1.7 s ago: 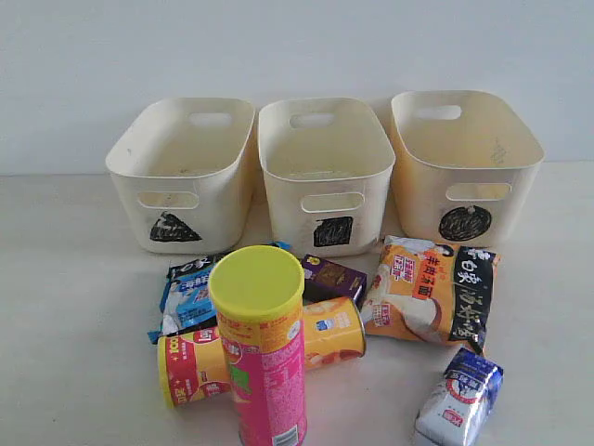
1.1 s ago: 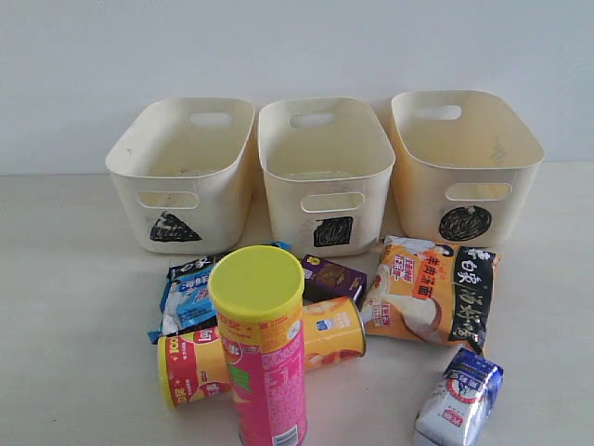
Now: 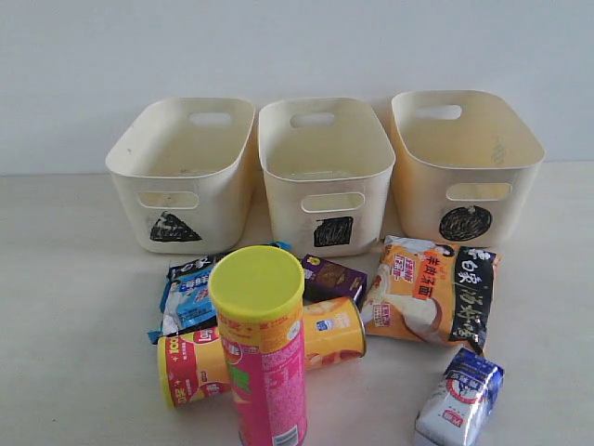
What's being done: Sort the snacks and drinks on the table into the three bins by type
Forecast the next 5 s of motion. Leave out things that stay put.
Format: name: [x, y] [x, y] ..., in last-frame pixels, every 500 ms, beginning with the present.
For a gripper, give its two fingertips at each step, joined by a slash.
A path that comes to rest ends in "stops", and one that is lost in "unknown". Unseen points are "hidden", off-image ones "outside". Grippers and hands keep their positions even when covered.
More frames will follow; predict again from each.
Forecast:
orange noodle packet: [431, 292] [431, 292] [431, 292] [431, 292] [431, 292] [425, 291] [427, 287] [438, 282] [451, 201] [523, 89] [541, 43]
robot's right gripper: outside [507, 185]/[507, 185] [446, 190]/[446, 190] [484, 229]/[504, 269] [465, 274]/[496, 330] [418, 278]/[452, 324] [415, 303]/[434, 323] [437, 284]/[456, 295] [453, 202]/[469, 208] [567, 54]/[589, 59] [545, 28]/[565, 32]

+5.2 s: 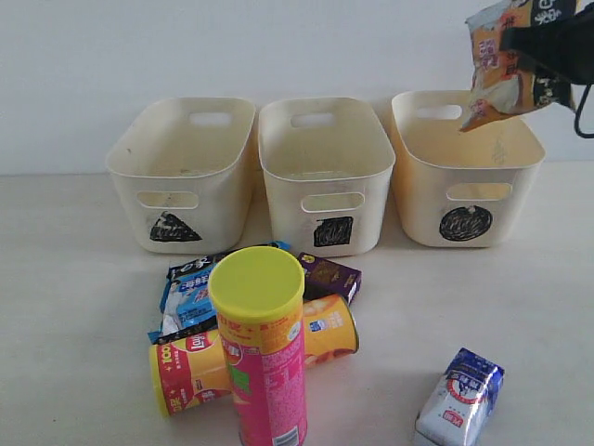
orange noodle packet: [523, 54] [493, 119] [477, 158] stops
blue and white milk carton: [459, 402] [459, 402] [459, 402] [459, 402] [459, 402] [459, 402] [459, 402] [463, 404] [453, 346] [412, 150] [370, 59]
robot's right gripper: [520, 58]/[539, 61] [482, 115]/[498, 117] [494, 46]/[528, 50] [486, 157]/[486, 157] [412, 289]/[479, 289] [440, 296]/[534, 301] [426, 371]/[521, 403] [435, 392]/[485, 410] [427, 335]/[468, 346] [394, 35]/[435, 42] [347, 50]/[382, 50]

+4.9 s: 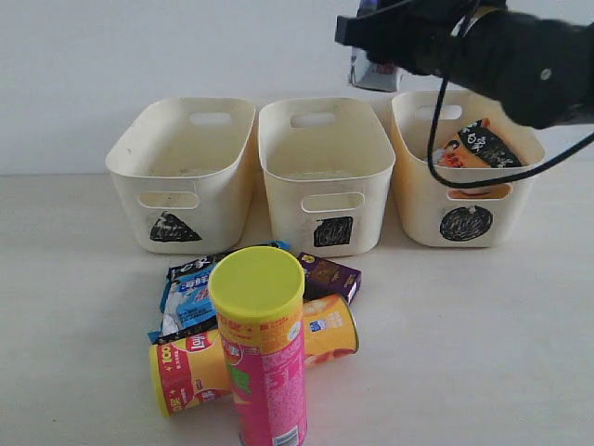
blue and white milk carton: [377, 45] [342, 119] [341, 144] [326, 196] stops
robot's right gripper: [358, 26]/[395, 27] [322, 113]/[352, 112] [319, 139]/[348, 133] [305, 122]/[360, 112] [337, 108]/[337, 108] [397, 216]/[397, 216] [414, 282]/[414, 282] [352, 334]/[357, 328] [306, 367]/[363, 284] [243, 426]/[308, 333] [207, 370]/[274, 297]

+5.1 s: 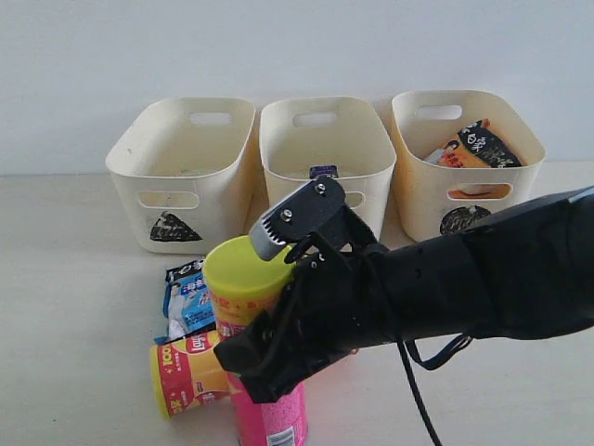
pink chip can with yellow lid: [260, 344] [289, 225] [484, 44] [491, 3] [332, 28] [247, 65] [218, 89] [178, 133] [157, 151] [159, 144] [155, 150]
yellow chip can: [254, 354] [255, 359] [261, 376] [263, 382] [260, 373] [258, 366] stops
robot's right gripper: [216, 360]/[268, 305] [225, 267]/[279, 229] [444, 8]/outside outside outside [211, 19]/[254, 37] [189, 67]/[232, 80] [183, 65]/[238, 80] [199, 44]/[235, 49] [298, 122]/[298, 122] [402, 141]/[402, 141]

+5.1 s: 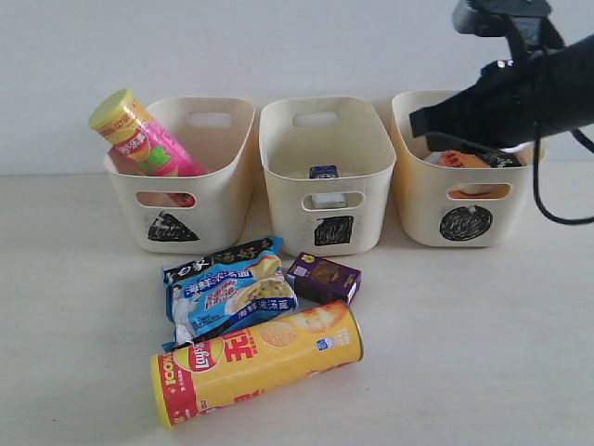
pink chip can with yellow lid: [154, 151] [149, 164] [151, 158] [161, 151] [170, 144] [175, 138] [182, 132] [182, 132] [182, 132] [182, 132] hidden
yellow chip can: [257, 363] [257, 363] [257, 363] [257, 363] [257, 363] [257, 363] [257, 363] [257, 363] [258, 365] [255, 370] [274, 321]
robot's left gripper: outside outside outside outside outside outside [34, 257]/[57, 301] [161, 331]/[203, 395] [206, 332]/[242, 392] [205, 376]/[232, 427] [211, 371]/[242, 419]
robot's right gripper: [426, 138]/[426, 138] outside outside outside outside outside outside outside outside stops

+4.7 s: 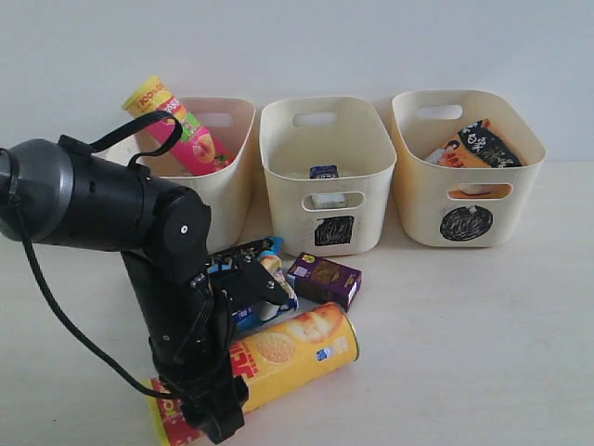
yellow chip can: [253, 374] [288, 286] [296, 183] [203, 49] [136, 46] [145, 74] [165, 107] [216, 151] stops
robot's left gripper: [200, 383]/[227, 434] [240, 316]/[277, 356] [259, 225]/[304, 259] [156, 58]/[211, 60] [112, 98]/[160, 88] [126, 115]/[170, 104] [134, 131]/[192, 116] [128, 99]/[181, 85] [131, 67]/[135, 66] [93, 94]/[97, 94] [163, 247]/[165, 248]

